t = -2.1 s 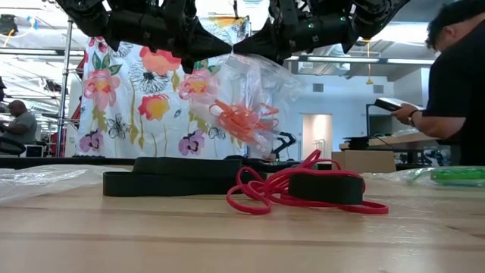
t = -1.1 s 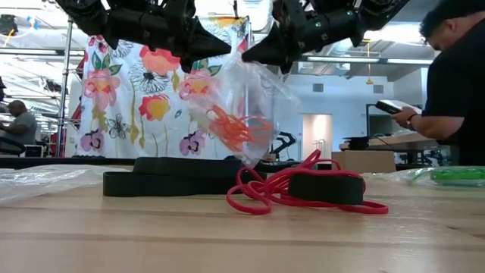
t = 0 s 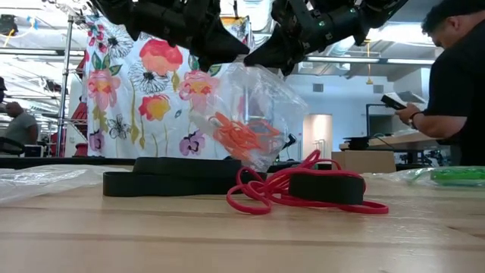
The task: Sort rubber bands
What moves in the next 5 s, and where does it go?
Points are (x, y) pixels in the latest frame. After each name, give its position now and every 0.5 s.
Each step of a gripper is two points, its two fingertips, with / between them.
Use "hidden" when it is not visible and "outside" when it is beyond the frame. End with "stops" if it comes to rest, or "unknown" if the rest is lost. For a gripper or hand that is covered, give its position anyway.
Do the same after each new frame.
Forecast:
clear plastic bag with orange rubber bands: (251, 114) (255, 117) (255, 117) (258, 118) (259, 119) (260, 120) (260, 121) (246, 165) (242, 165) (238, 165) (235, 165)
robot's left gripper: (248, 60)/(249, 53) (243, 64)/(243, 58) (243, 62)/(244, 59) (242, 63)/(242, 63) (242, 63)/(242, 63) (242, 64)/(242, 64) (242, 63)/(242, 63) (242, 65)/(243, 61) (204, 109)/(204, 109) (200, 155)/(206, 146) (201, 158)/(212, 145)
robot's right gripper: (246, 62)/(246, 63) (247, 65)/(247, 66) (247, 65)/(247, 66) (247, 65)/(247, 66) (249, 68)/(249, 69) (250, 71)/(250, 72) (249, 70)/(249, 71) (249, 69)/(249, 71) (253, 86)/(254, 88) (252, 106)/(252, 108) (254, 105)/(254, 107)

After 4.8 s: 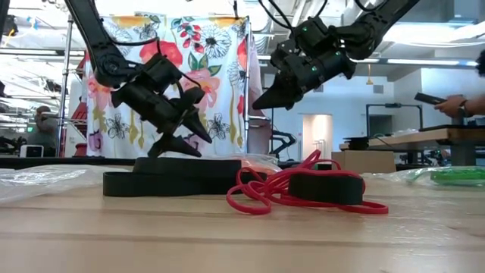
clear plastic bag with orange rubber bands: (235, 165) (235, 164) (235, 162) (244, 133) (240, 128) (243, 118) (241, 111) (241, 111) (243, 111) (246, 114) (250, 118)
robot's left gripper: (201, 157)/(211, 144) (213, 168)/(225, 156) (223, 155)/(224, 154) (234, 101)/(234, 101) (229, 103)/(229, 103) (227, 85)/(227, 85) (226, 83)/(226, 83) (227, 81)/(227, 81) (228, 80)/(228, 80) (228, 80)/(228, 78) (230, 78)/(231, 71)
robot's right gripper: (253, 106)/(253, 107) (253, 103)/(253, 104) (257, 108)/(257, 109) (246, 89)/(246, 92) (232, 59)/(230, 72) (231, 54)/(229, 70) (226, 55)/(226, 64) (226, 57)/(226, 63) (226, 58)/(226, 60) (228, 63)/(228, 64) (230, 68)/(230, 69)

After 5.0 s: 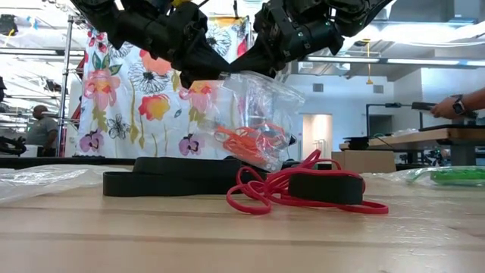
clear plastic bag with orange rubber bands: (250, 118) (250, 121) (250, 123) (250, 126) (254, 126) (253, 125) (253, 125) (252, 124) (249, 122) (253, 126) (255, 128)
robot's left gripper: (230, 78)/(231, 71) (230, 77)/(231, 77) (230, 76)/(230, 76) (230, 68)/(230, 68) (235, 65)/(236, 65) (237, 75)/(239, 64) (239, 81)/(241, 71) (239, 80)/(240, 77) (240, 71)/(240, 71) (236, 55)/(236, 55) (236, 61)/(236, 58)
robot's right gripper: (230, 68)/(230, 69) (231, 70)/(231, 71) (234, 74)/(234, 75) (245, 81)/(245, 82) (244, 82)/(244, 83) (244, 81)/(244, 82) (243, 79)/(243, 80) (243, 80)/(243, 80) (243, 79)/(243, 80) (247, 85)/(247, 86) (246, 84)/(246, 85)

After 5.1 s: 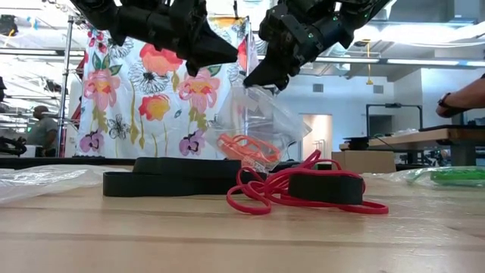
robot's left gripper: (237, 60)/(238, 55) (239, 69)/(241, 61) (240, 83)/(242, 76) (241, 81)/(243, 76) (242, 77)/(242, 77) (243, 75)/(243, 75) (242, 75)/(242, 75) (239, 70)/(239, 70) (236, 60)/(236, 60) (238, 63)/(238, 60) (246, 75)/(248, 67)

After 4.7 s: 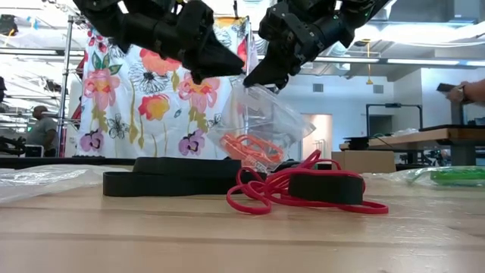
clear plastic bag with orange rubber bands: (258, 127) (258, 127) (258, 127) (254, 126) (244, 124) (234, 119) (222, 108) (212, 103) (217, 107) (218, 109) (217, 111)
robot's left gripper: (243, 72)/(244, 65) (246, 77)/(247, 69) (244, 81)/(245, 76) (245, 76)/(245, 76) (248, 72)/(248, 72) (246, 62)/(246, 62) (230, 51)/(230, 51) (205, 31)/(205, 31) (205, 45)/(205, 45) (215, 64)/(216, 58) (226, 68)/(226, 66)
robot's right gripper: (246, 83)/(246, 84) (247, 84)/(246, 85) (245, 82)/(245, 83) (246, 83)/(246, 84) (248, 85)/(248, 86) (250, 88)/(250, 90) (251, 90)/(250, 91) stops

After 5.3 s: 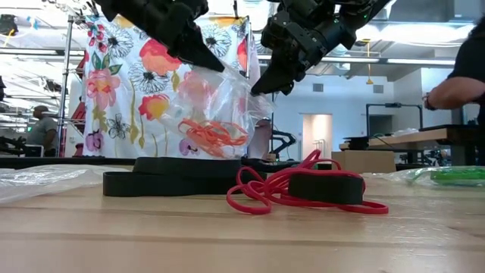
clear plastic bag with orange rubber bands: (216, 111) (199, 91) (203, 95) (209, 87) (219, 87) (327, 87) (439, 125) (471, 143) (456, 145) (451, 160) (449, 169)
robot's left gripper: (223, 71)/(223, 71) (212, 47)/(212, 47) (213, 54)/(213, 54) (220, 43)/(220, 43) (221, 39)/(221, 38) (202, 71)/(198, 67) (207, 62)/(202, 55) (214, 42)/(209, 37) (217, 37)/(212, 31) (215, 41)/(211, 35) (181, 45)/(174, 36)
robot's right gripper: (253, 92)/(253, 94) (252, 90)/(252, 92) (243, 76)/(243, 80) (234, 50)/(233, 60) (235, 56)/(235, 56) (320, 56)/(320, 57) outside (474, 129)/(474, 129) (441, 108)/(440, 108) (441, 105)/(436, 107) (393, 78)/(389, 85)

